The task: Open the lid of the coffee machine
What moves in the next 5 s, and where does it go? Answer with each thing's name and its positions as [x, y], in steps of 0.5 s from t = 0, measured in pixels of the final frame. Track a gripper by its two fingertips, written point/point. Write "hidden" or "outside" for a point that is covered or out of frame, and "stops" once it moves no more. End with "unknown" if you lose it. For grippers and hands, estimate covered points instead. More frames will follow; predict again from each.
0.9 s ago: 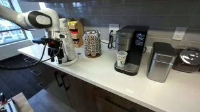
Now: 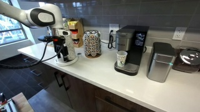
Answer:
gripper: [66, 61]/[60, 59] [81, 50]/[77, 47] [86, 47]/[83, 43] [91, 45]/[89, 40] [100, 40]/[100, 32] [109, 35]/[109, 25] [116, 35]/[116, 24] [119, 36]/[120, 24] [122, 36]/[123, 24] [123, 36]/[125, 23] [124, 32]/[125, 20]

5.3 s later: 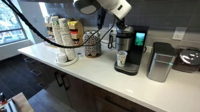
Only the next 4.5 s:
coffee machine lid with silver handle: [126, 30] [127, 26] [128, 23] stops
gripper: [125, 28]/[126, 15] [125, 20]/[125, 7] [125, 19]/[124, 6] [125, 16]/[124, 3] [123, 6]/outside [122, 5]/outside [122, 0]/outside outside [115, 6]/[100, 5] [118, 7]/[102, 10]

